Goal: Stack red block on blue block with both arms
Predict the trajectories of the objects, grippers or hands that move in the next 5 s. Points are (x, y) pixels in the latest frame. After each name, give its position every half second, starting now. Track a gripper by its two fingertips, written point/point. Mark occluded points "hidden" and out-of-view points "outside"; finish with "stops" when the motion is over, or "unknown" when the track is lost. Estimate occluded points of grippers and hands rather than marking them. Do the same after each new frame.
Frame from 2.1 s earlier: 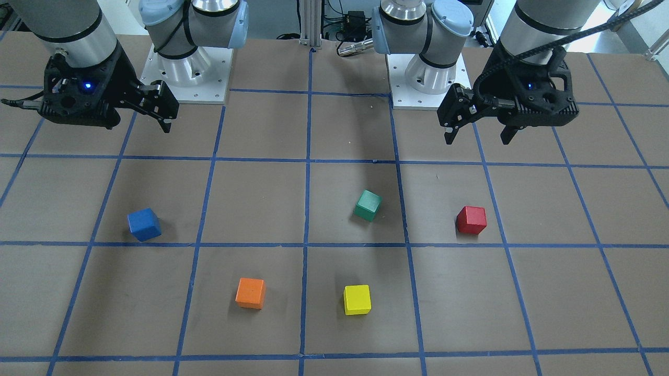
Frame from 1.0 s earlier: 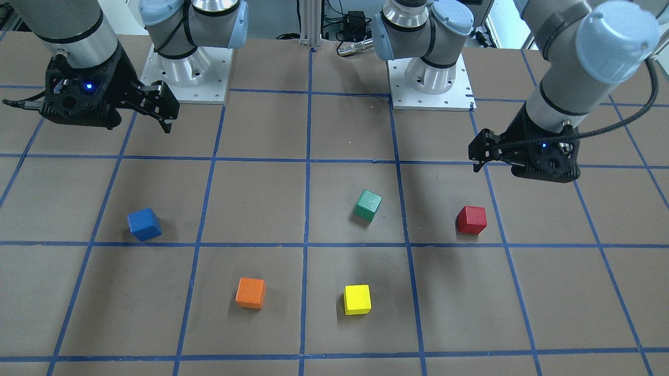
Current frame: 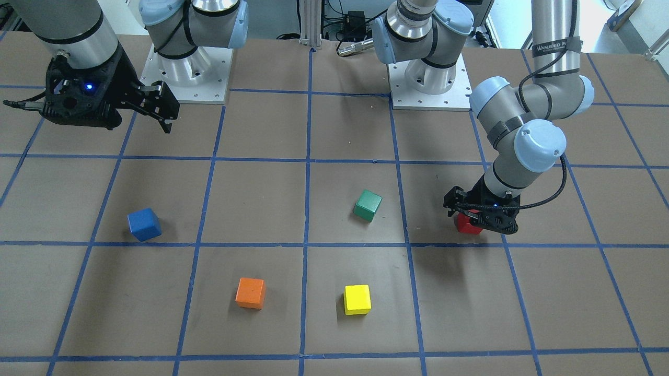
red block: (471, 219) (471, 219) (471, 219) (424, 222) (386, 227) (355, 233) (323, 238) (307, 241) stops
robot's left gripper: (486, 223)/(450, 214) (486, 227)/(453, 219) (482, 224)/(461, 220) (450, 226)/(427, 225) (366, 227)/(342, 227) (326, 231)/(304, 232) (322, 239)/(295, 241) (342, 234)/(301, 234) (452, 188)/(402, 183) (489, 133)/(435, 128) (495, 138)/(443, 138)
robot's right gripper: (168, 129)/(116, 126) (168, 130)/(116, 127) (168, 130)/(116, 127) (168, 130)/(116, 127) (168, 130)/(116, 127) (168, 130)/(116, 127) (168, 130)/(115, 127) (169, 131)/(117, 129) (169, 141)/(117, 138) (197, 178)/(146, 178) (242, 203)/(195, 201)

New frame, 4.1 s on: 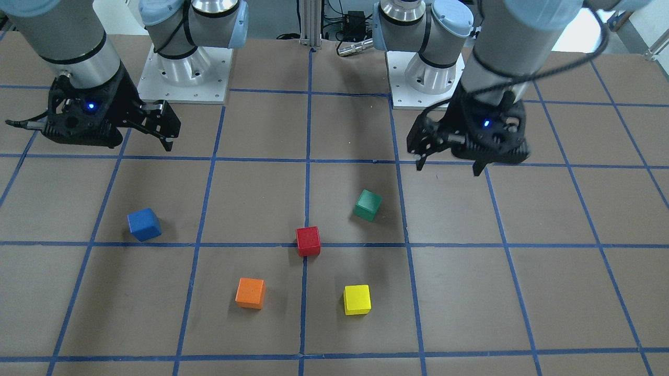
red block: (307, 241) (307, 241) (307, 241) (307, 241) (307, 241) (307, 241) (307, 241) (307, 241) (307, 241) (295, 238) (241, 223)
robot's left gripper: (472, 171)/(420, 166) (487, 133)/(434, 128) (495, 139)/(443, 139) (491, 145)/(438, 143) (489, 145)/(436, 144) stops
robot's right gripper: (170, 147)/(118, 145) (208, 185)/(158, 184) (249, 205)/(202, 204) (285, 223)/(241, 222) (307, 236)/(266, 235) (317, 242)/(277, 243) (323, 241)/(284, 242) (325, 240)/(287, 240) (323, 241)/(289, 241) (312, 240)/(290, 240) (267, 225)/(242, 224)

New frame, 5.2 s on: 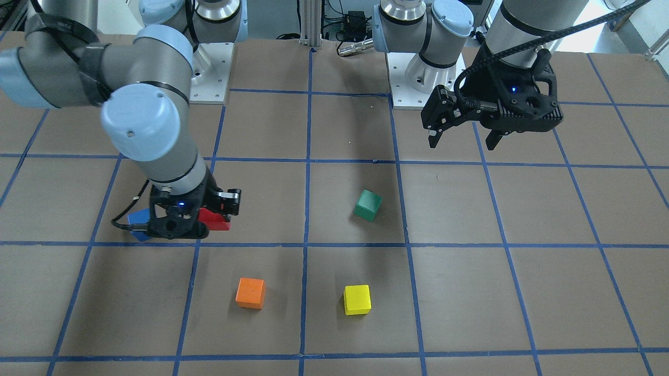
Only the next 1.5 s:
red block: (215, 216) (187, 218) (158, 219) (130, 220)
robot's right gripper: (232, 217)/(206, 217) (177, 216)/(150, 216) (154, 213)/(127, 217) (139, 215)/(113, 221)

